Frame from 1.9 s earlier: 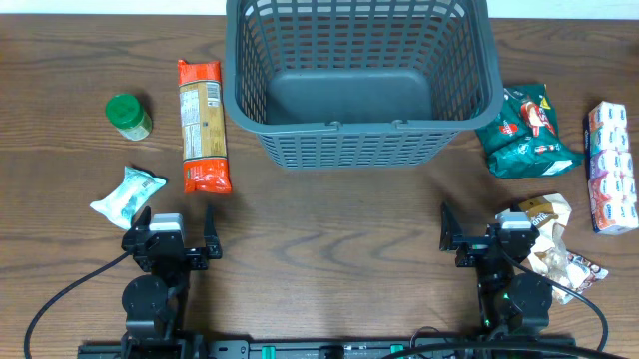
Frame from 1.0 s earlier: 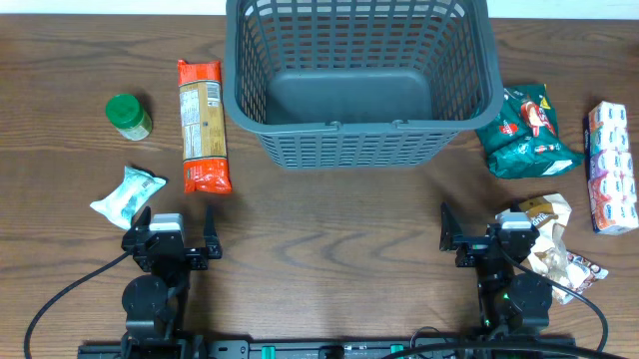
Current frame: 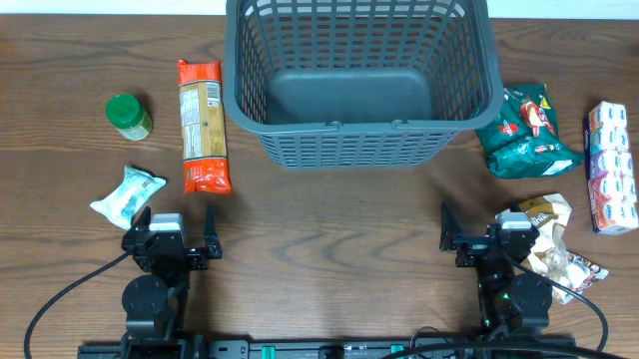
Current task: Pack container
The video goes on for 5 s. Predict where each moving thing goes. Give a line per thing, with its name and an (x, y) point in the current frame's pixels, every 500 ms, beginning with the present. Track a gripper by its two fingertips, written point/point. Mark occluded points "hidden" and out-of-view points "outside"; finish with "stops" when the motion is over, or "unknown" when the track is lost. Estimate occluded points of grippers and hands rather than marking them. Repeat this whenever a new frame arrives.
green Nescafe coffee bag: (526, 133) (526, 133) (526, 133) (526, 133) (526, 133) (525, 133) (524, 132) (524, 130) (572, 77) (514, 53) (416, 53)
robot's right gripper: (451, 205)/(504, 205) (450, 207)/(502, 206) (554, 143)/(636, 158) (606, 51)/outside (564, 79)/(616, 87) (523, 117)/(564, 121) (506, 137)/(542, 140) (524, 136)/(526, 137) (580, 85)/(584, 85) (561, 33)/(566, 32) (421, 38)/(425, 37)

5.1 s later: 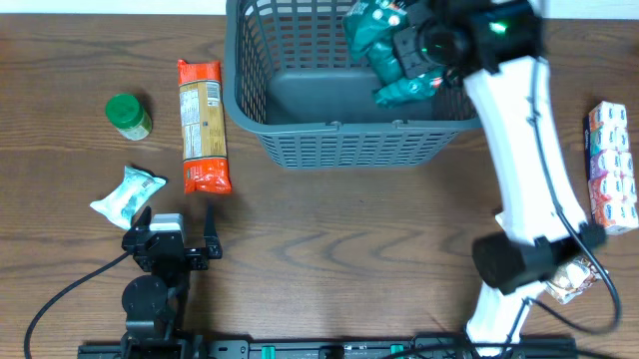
green Nescafe coffee bag: (396, 54) (391, 68) (386, 82) (381, 94) stops
beige and brown snack pouch: (547, 244) (547, 244) (547, 244) (547, 244) (550, 244) (553, 244) (556, 242) (560, 235) (563, 229) stops
robot's right gripper: (411, 49)/(414, 47) (386, 77)/(406, 69) (392, 53)/(447, 39) (562, 91)/outside (589, 164)/outside (572, 260)/(569, 303) (566, 273)/(542, 305) (552, 251)/(530, 286) (573, 217)/(553, 257) (616, 234)/(587, 272) outside/(598, 267)

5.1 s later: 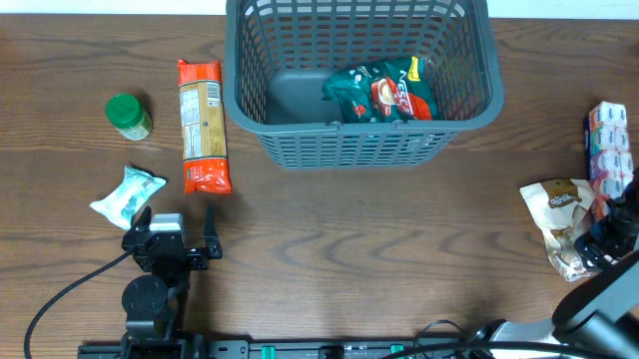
beige and brown snack pouch: (564, 226) (564, 225) (563, 216) (558, 199) (519, 162) (552, 90) (562, 38) (495, 49) (428, 61) (391, 78) (409, 91)
robot's right gripper: (632, 240)/(591, 267) (601, 240)/(566, 263) (577, 243)/(562, 254) (574, 235)/(573, 235) (534, 183)/(533, 183) (590, 112)/(589, 113) outside outside (412, 13)/(412, 12) (379, 39)/(429, 36) (405, 22)/(463, 22)

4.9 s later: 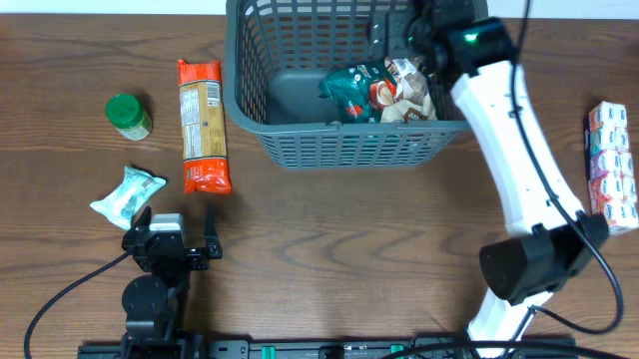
multipack of pocket tissues: (611, 168) (611, 168) (611, 168) (611, 168) (611, 168) (611, 168) (605, 165) (590, 116) (567, 14) (374, 23) (343, 69)
robot's right gripper: (383, 29)/(438, 27) (583, 50)/outside outside (584, 158)/(637, 175) (605, 180)/outside (602, 178)/outside (596, 201)/(598, 202) (608, 135)/(612, 137) outside (409, 55)/(412, 50) (388, 95)/(390, 91)

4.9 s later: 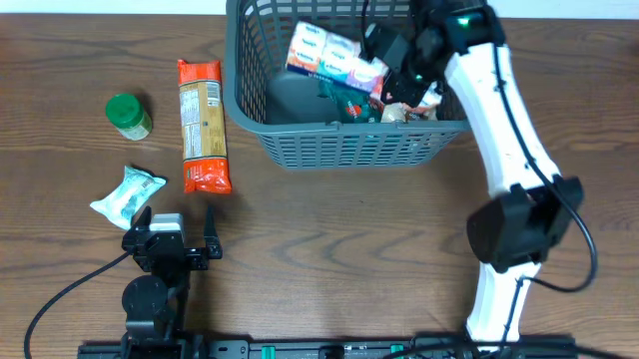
multipack of pocket tissues: (345, 64) (335, 84) (327, 88) stops
robot's left gripper: (153, 209)/(208, 208) (153, 209)/(208, 208) (153, 209)/(208, 208) (153, 209)/(208, 208) (153, 209)/(208, 208) (146, 202)/(199, 192) (152, 77)/(211, 71) (140, 92)/(190, 80) (167, 118)/(210, 111) (194, 122)/(236, 118) (187, 127)/(230, 121)
robot's right gripper: (390, 92)/(392, 88) (370, 87)/(403, 52) outside outside outside stops

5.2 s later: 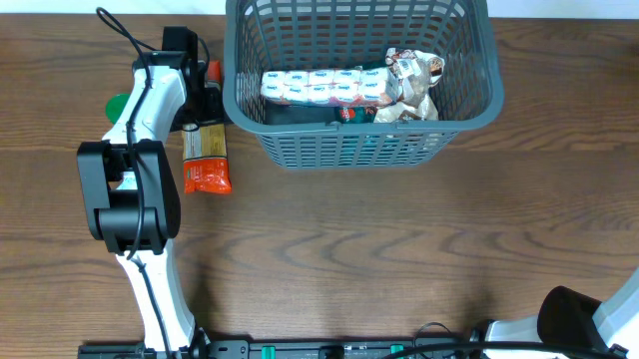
orange spaghetti packet: (204, 127) (204, 126) (205, 126) (192, 98) (157, 28) (233, 7) (330, 36) (354, 88) (339, 122) stops
robot's left gripper: (183, 125)/(226, 119) (183, 128)/(225, 121) (185, 136)/(224, 129) (199, 129)/(204, 128) (154, 27)/(160, 26) outside (340, 23)/(343, 29) (351, 55)/(365, 93) outside/(341, 32) (51, 78)/(124, 66) (74, 198)/(103, 150)

